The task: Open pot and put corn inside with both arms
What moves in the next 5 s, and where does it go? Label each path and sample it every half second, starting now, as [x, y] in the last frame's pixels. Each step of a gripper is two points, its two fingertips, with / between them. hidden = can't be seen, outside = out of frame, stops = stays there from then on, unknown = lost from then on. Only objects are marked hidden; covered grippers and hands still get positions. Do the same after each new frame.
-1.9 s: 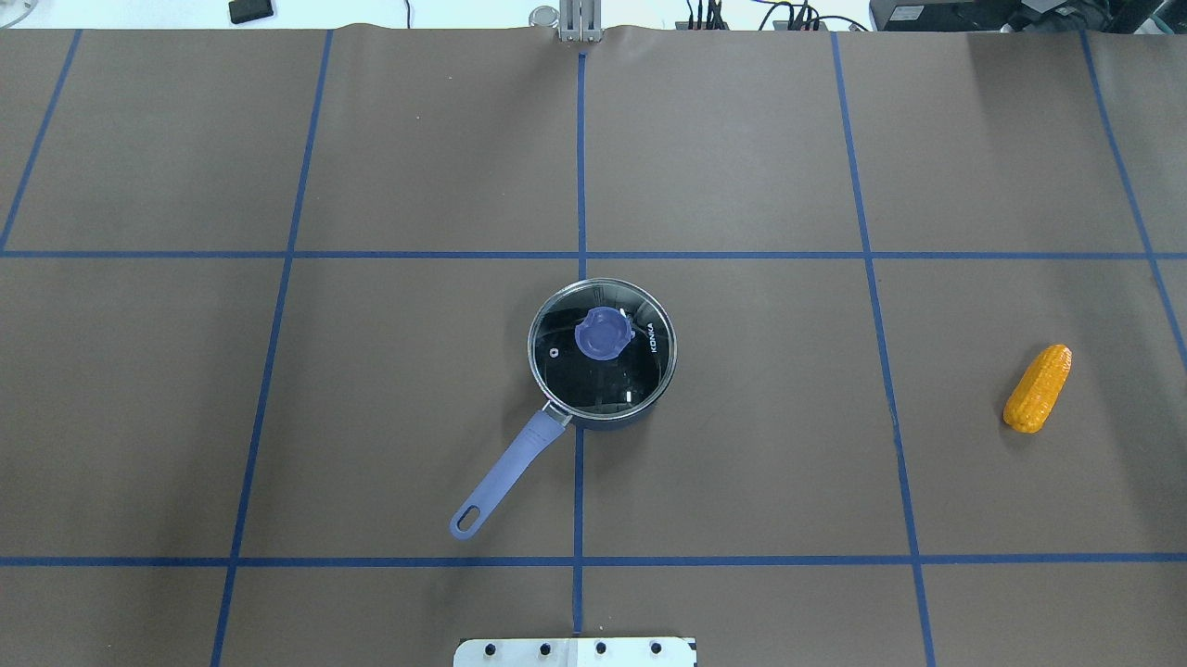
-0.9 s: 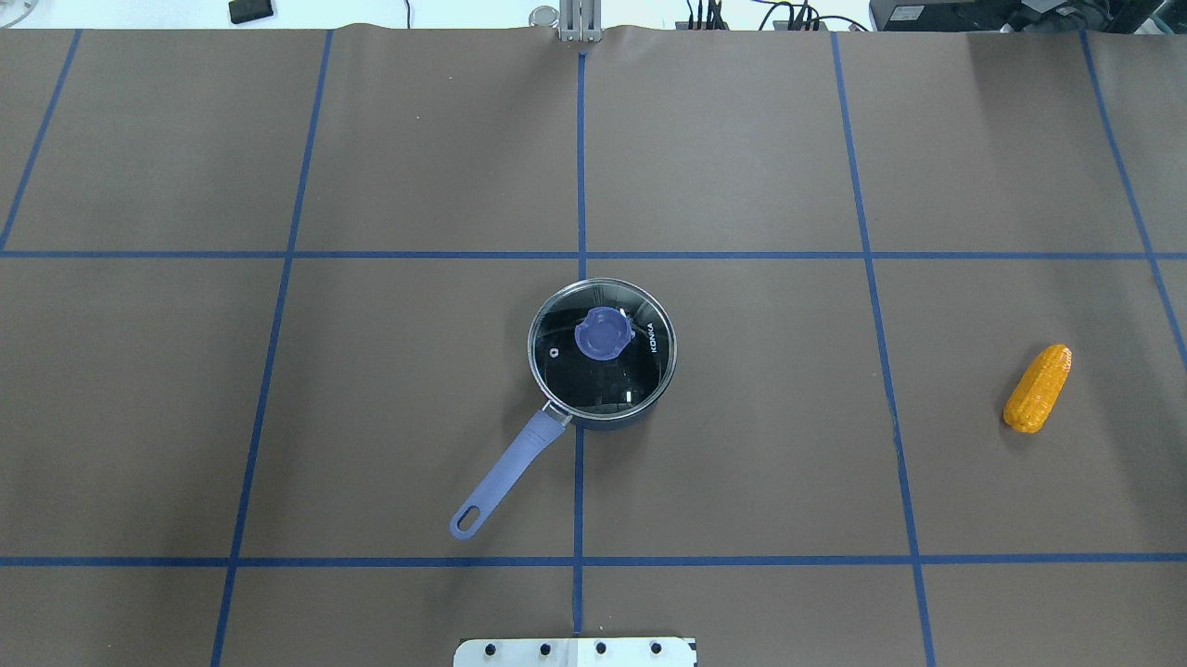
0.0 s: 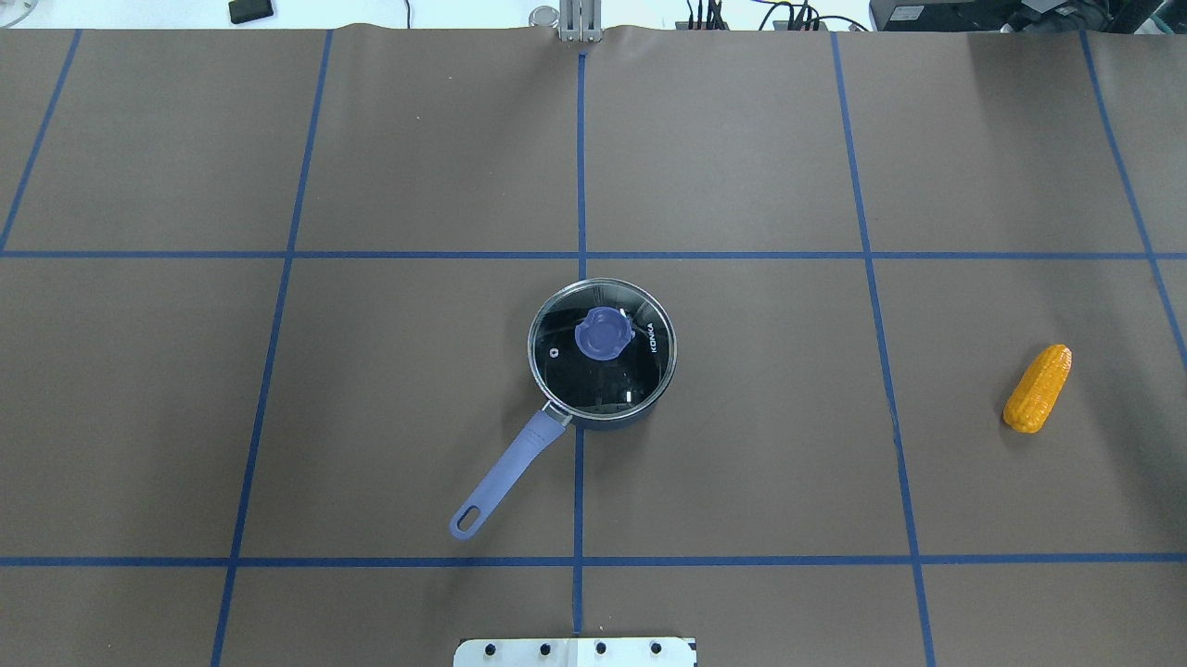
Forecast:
robot's left gripper: outside outside [153, 151]/[225, 162] [342, 216]/[421, 222] [490, 280]/[574, 278] [575, 328]/[655, 323] [579, 338]/[658, 335] [573, 336]/[651, 335] [570, 334]/[647, 334] [569, 335]/[644, 335] [574, 333]/[633, 333]

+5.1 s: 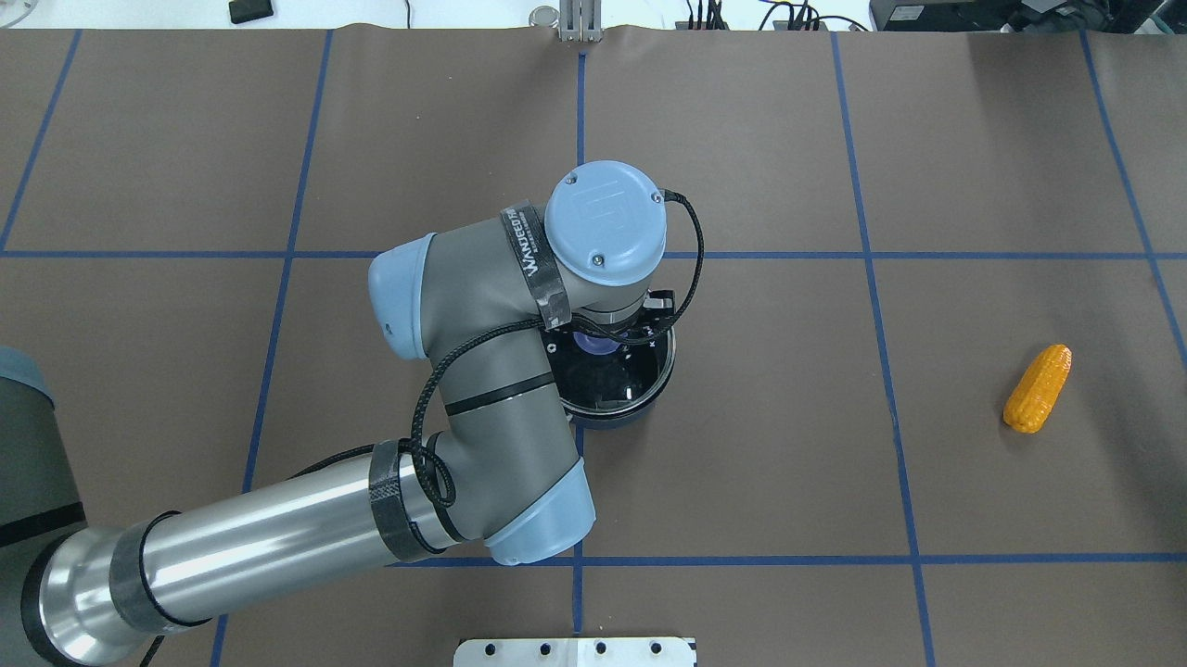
glass lid with blue knob: [601, 343] [564, 319] [396, 303] [229, 330] [90, 360] [70, 384] stops
robot's left gripper: [575, 327]/[632, 327] [556, 302]/[614, 302] [364, 270]/[421, 285] [143, 272]/[191, 298] [57, 337]/[98, 364] [41, 361]/[76, 388] [38, 366]/[72, 392] [38, 362]/[77, 391] outside/[49, 360] outside outside

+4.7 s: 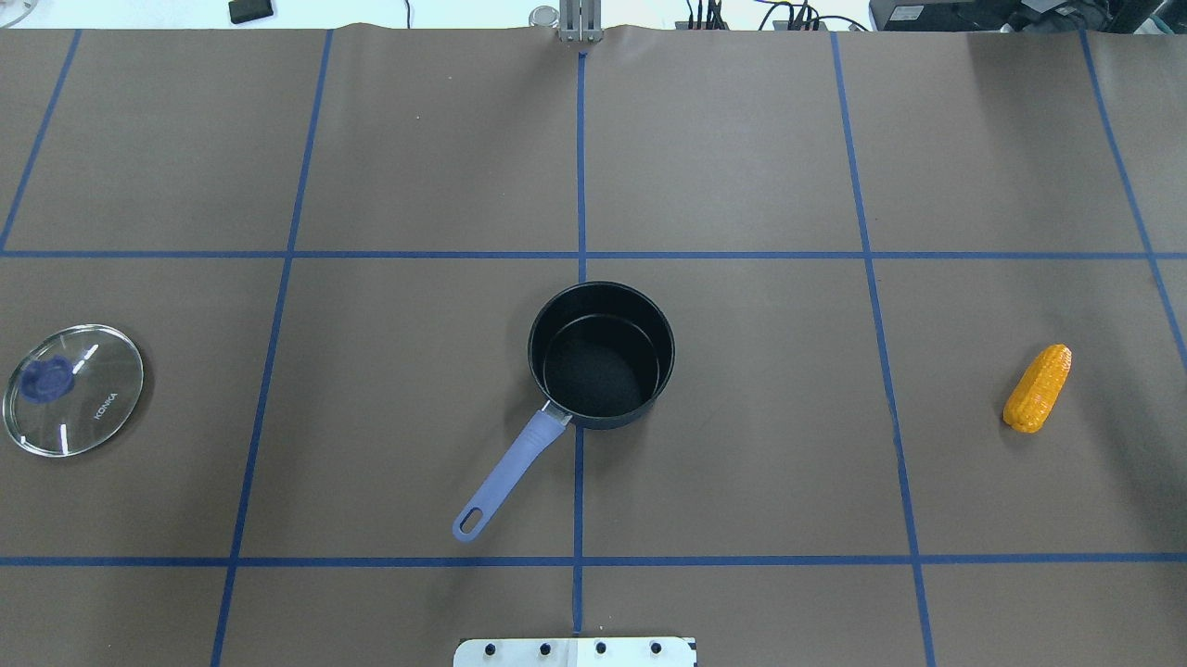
yellow corn cob: [1037, 387] [1037, 387] [1037, 387] [1037, 387] [1037, 387] [1035, 387] [1015, 382] [925, 329] [786, 280] [719, 311] [652, 342]
robot's right gripper: outside [1174, 220]/outside [1086, 298]/[1164, 302] [1017, 342]/[1091, 355] [1010, 358]/[1079, 373] [1014, 368]/[1074, 381] [998, 365]/[1026, 370] [903, 310]/[930, 314] [754, 258]/[782, 262] [637, 287]/[666, 290] [601, 335]/[635, 337]

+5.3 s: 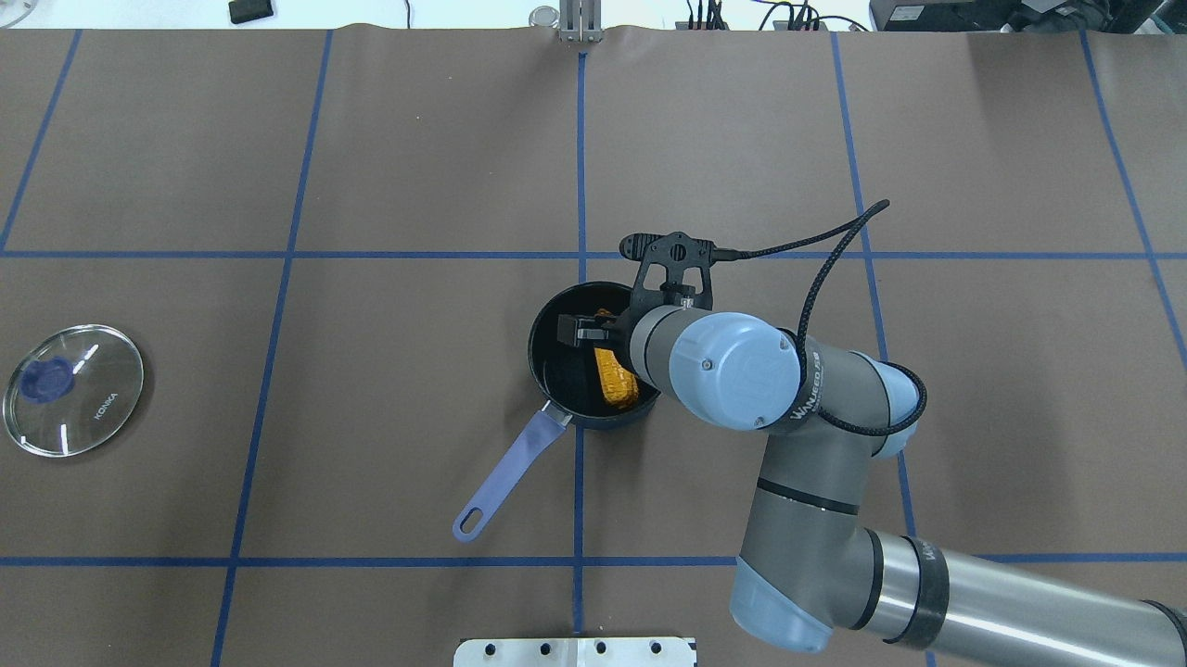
robot's right gripper: [583, 321]/[648, 326] [662, 209]/[734, 217] [862, 128]/[935, 119] [1111, 130]/[1183, 111] outside outside outside outside outside outside outside

